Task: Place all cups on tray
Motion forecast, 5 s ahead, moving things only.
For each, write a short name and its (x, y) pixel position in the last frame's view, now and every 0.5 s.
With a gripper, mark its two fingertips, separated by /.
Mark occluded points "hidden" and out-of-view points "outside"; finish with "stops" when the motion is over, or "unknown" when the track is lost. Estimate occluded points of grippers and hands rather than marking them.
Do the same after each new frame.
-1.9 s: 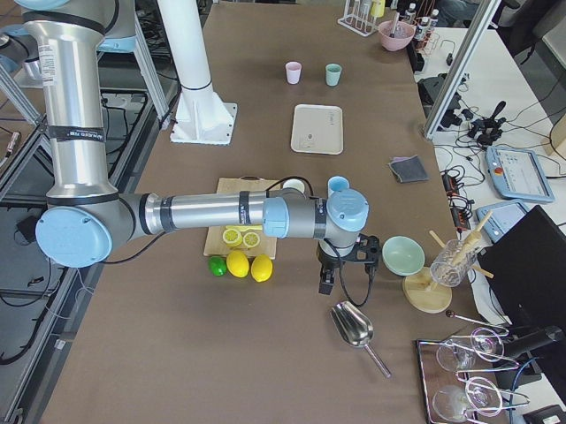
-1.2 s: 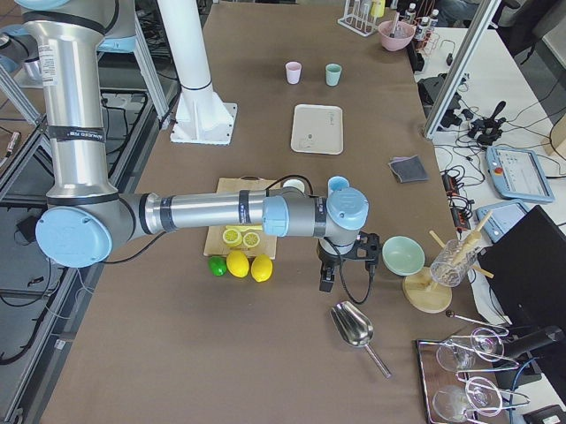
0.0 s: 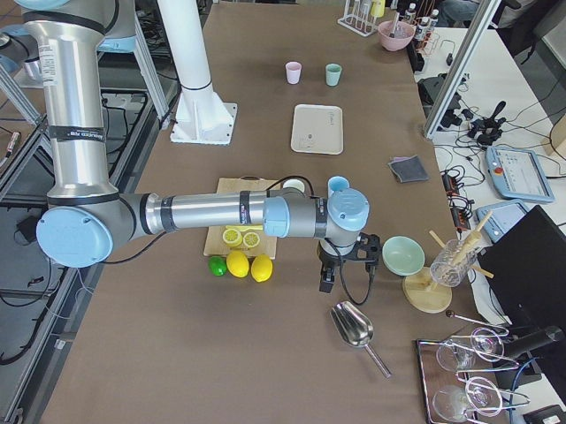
cream cup: (293, 193) (293, 193) hidden hidden hidden (293, 193) (293, 193) (293, 193) (294, 191) (299, 186) (306, 171)
robot's left gripper: outside outside outside outside/(323, 3) (325, 13)/(322, 16) (327, 19)/(322, 22) (327, 22)/(323, 27) (327, 23)/(323, 27) (327, 23)/(323, 27) (326, 23)/(323, 27) (326, 28)/(324, 32)
robot's right gripper: (328, 256)/(324, 286) (329, 255)/(325, 285) (331, 251)/(328, 281) (340, 234)/(340, 262) (344, 210)/(346, 237) (330, 191)/(332, 216) (310, 189)/(313, 213) (300, 184)/(302, 207) (295, 190)/(297, 209) (293, 199)/(294, 200) (306, 177)/(306, 178)

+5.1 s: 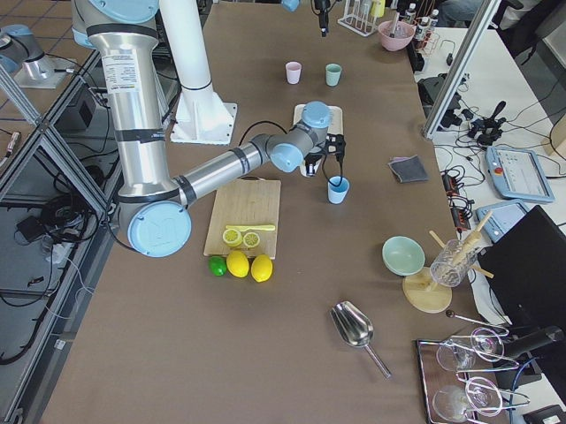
cream cup: (309, 165) (313, 151) (316, 137) (314, 135) stops
pink cup: (294, 72) (294, 72) (294, 72) (295, 70) (297, 68) (299, 66) (304, 71) (308, 75) (311, 84) (311, 97) (309, 105)
robot's left gripper: (326, 32)/(324, 36) (318, 48)/(315, 53) (307, 56)/(304, 61) (300, 60)/(297, 65) (298, 64)/(298, 66) (301, 59)/(301, 59) (308, 61)/(308, 61) (312, 66)/(312, 66) (315, 77)/(315, 77) (315, 91)/(315, 91) (309, 97)/(309, 98)
robot's right gripper: (309, 170)/(309, 171) (316, 147)/(316, 147) (317, 141)/(317, 141) (317, 137)/(317, 138) (314, 137)/(314, 138) (310, 135)/(310, 136) (312, 135)/(312, 136) (315, 134)/(315, 139) (326, 119)/(325, 136) (341, 128)/(339, 146) (351, 145)/(351, 164)

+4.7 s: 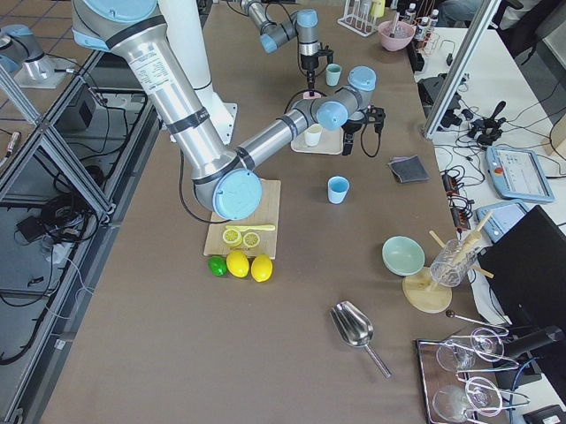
blue cup: (338, 190) (338, 190) (338, 190) (338, 190) (338, 190) (339, 185) (341, 175) (343, 154) (343, 137) (340, 131) (338, 130)
robot's left gripper: (312, 95)/(312, 95) (309, 97)/(309, 98) (310, 91)/(310, 98) (311, 82)/(310, 90) (310, 81)/(310, 89) (311, 80)/(310, 88) (318, 72)/(317, 79) (334, 54)/(330, 62) (340, 50)/(335, 59) (345, 46)/(341, 55) (347, 46)/(343, 55)
robot's right gripper: (346, 135)/(344, 154) (352, 151)/(352, 170) (350, 163)/(349, 182) (342, 175)/(343, 195) (335, 189)/(336, 207) (334, 192)/(335, 197) (343, 178)/(343, 179) (345, 152)/(345, 152) (342, 139)/(342, 139) (339, 135)/(338, 136) (335, 136)/(335, 136)

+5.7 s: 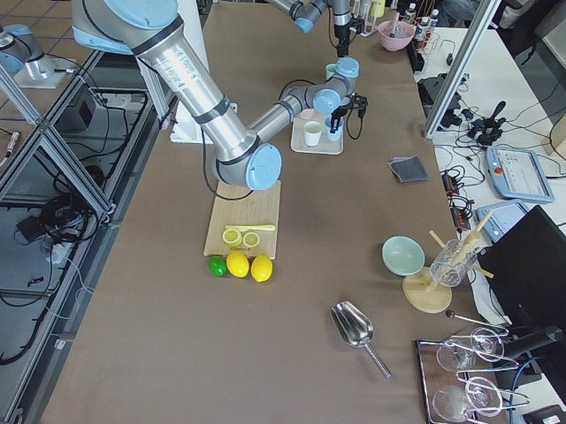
green cup: (333, 74) (333, 74) (333, 74) (333, 74) (334, 80) (335, 87) (335, 90) hidden hidden (329, 109) (329, 109)
robot's left gripper: (346, 54)/(342, 62) (341, 57)/(338, 64) (336, 63)/(333, 70) (335, 70)/(335, 71) (340, 67)/(340, 68) (340, 77)/(340, 77) (336, 95)/(336, 96) (333, 102)/(333, 103) (331, 102)/(331, 104) (341, 80)/(339, 89) (355, 44)/(352, 53)
robot's right gripper: (332, 131)/(332, 132) (330, 133)/(330, 134) (329, 134)/(328, 135) (330, 127)/(329, 136) (340, 116)/(337, 133) (345, 121)/(342, 138) (347, 137)/(345, 154) (347, 143)/(346, 161) (348, 145)/(346, 163) (349, 154)/(348, 173) (346, 198)/(347, 220)

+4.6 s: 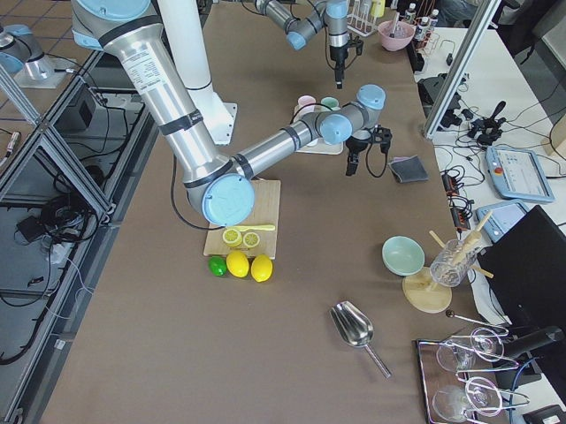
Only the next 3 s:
robot's left gripper: (343, 77)/(341, 85) (355, 41)/(352, 50) (351, 11)/(346, 21) outside stops
robot's right gripper: (349, 157)/(348, 176) (345, 203)/(347, 226) (337, 260)/(342, 289) (327, 285)/(331, 316) (335, 277)/(339, 308) (338, 271)/(342, 303) (338, 272)/(341, 303)

